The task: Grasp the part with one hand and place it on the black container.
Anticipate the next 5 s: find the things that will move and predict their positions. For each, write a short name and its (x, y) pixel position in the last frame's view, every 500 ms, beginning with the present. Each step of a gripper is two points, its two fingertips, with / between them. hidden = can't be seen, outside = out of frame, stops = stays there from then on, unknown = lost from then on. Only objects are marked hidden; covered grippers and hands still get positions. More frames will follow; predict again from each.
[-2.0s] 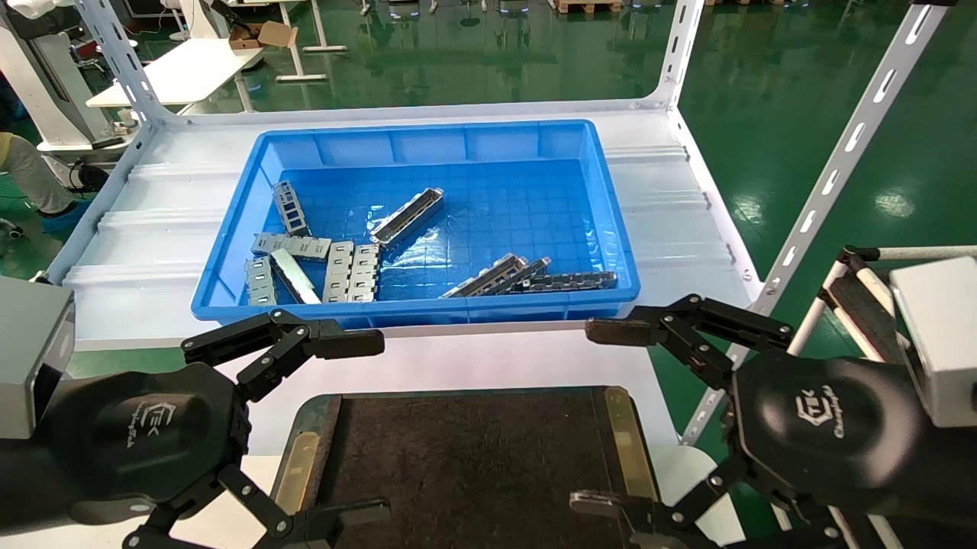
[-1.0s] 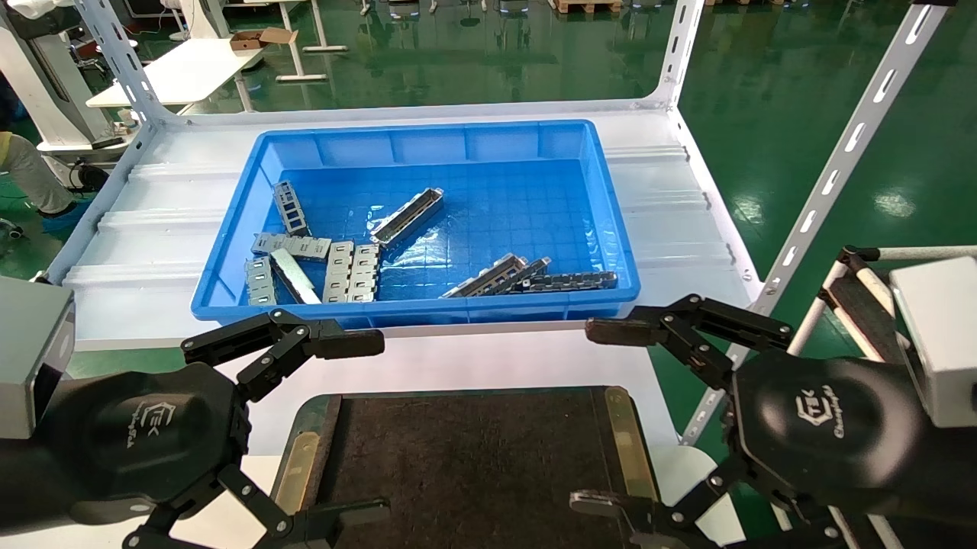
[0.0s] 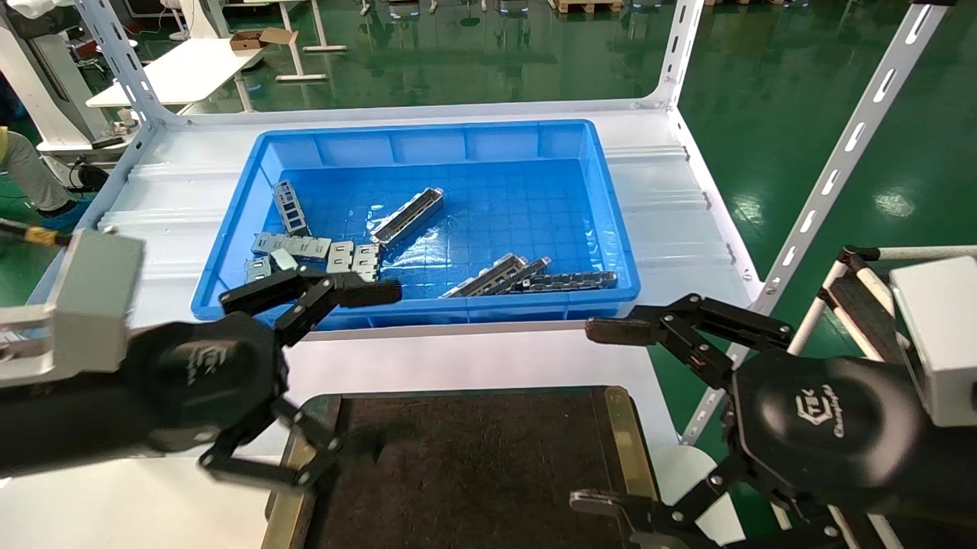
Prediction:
silver metal part: (408, 217) (408, 217) (408, 217) (408, 217) (408, 217) (408, 217) (420, 209) (453, 186) (486, 163) (513, 213) (546, 291)
left gripper: (400, 290)/(385, 438) (396, 228)/(429, 315) (386, 193)/(436, 246) (380, 192)/(433, 230) (366, 203)/(420, 235) (358, 211)/(404, 237) (371, 210)/(403, 227) (410, 198)/(430, 214) (448, 187)/(458, 201) (465, 239)/(474, 255) (490, 315)/(498, 333)
right gripper: (586, 329)/(571, 500) (586, 329)/(571, 500) (586, 329)/(571, 500) (586, 329)/(571, 500) (584, 331)/(569, 498) (575, 340)/(560, 483) (563, 358)/(550, 454) (557, 375)/(550, 430) (551, 392)/(550, 406) stops

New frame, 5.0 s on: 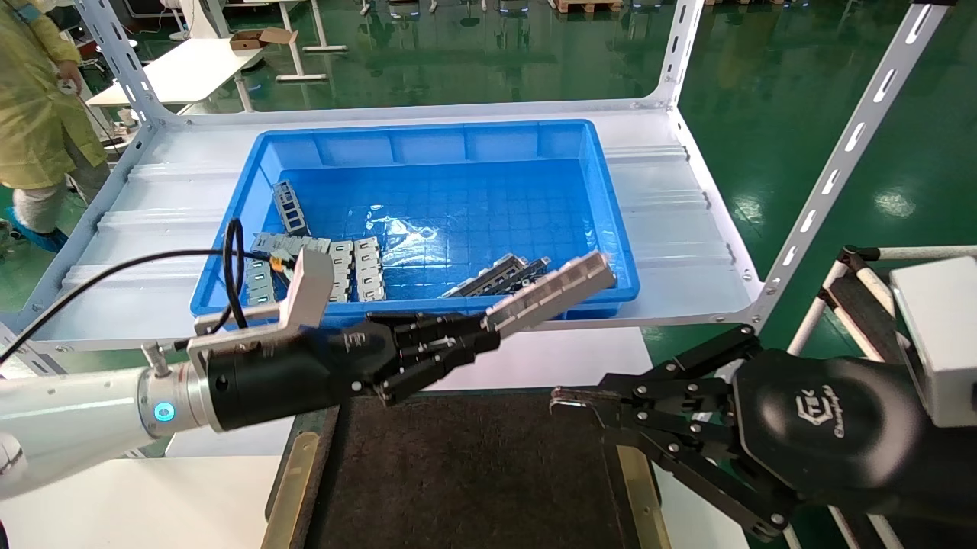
silver metal part: (548, 296) (581, 462) (568, 487) (543, 476) (518, 465) (522, 447) (520, 438) (513, 441) (516, 444) stops
left gripper: (492, 320)/(499, 339) (521, 483)/(528, 502) (516, 512)/(526, 527) (503, 507)/(516, 518) (490, 502)/(505, 508) (499, 483)/(515, 489) (499, 475)/(515, 478) (491, 476)/(511, 477) (485, 477)/(514, 476) (480, 477)/(516, 475) (483, 461)/(530, 465)
right gripper: (551, 393)/(550, 404) (551, 393)/(550, 404) (551, 393)/(550, 404) (551, 393)/(550, 404) (551, 393)/(550, 404) (551, 393)/(550, 404) (551, 393)/(550, 404) (553, 388)/(550, 412) (557, 373)/(550, 432) (562, 358)/(550, 452) (572, 342)/(558, 478)

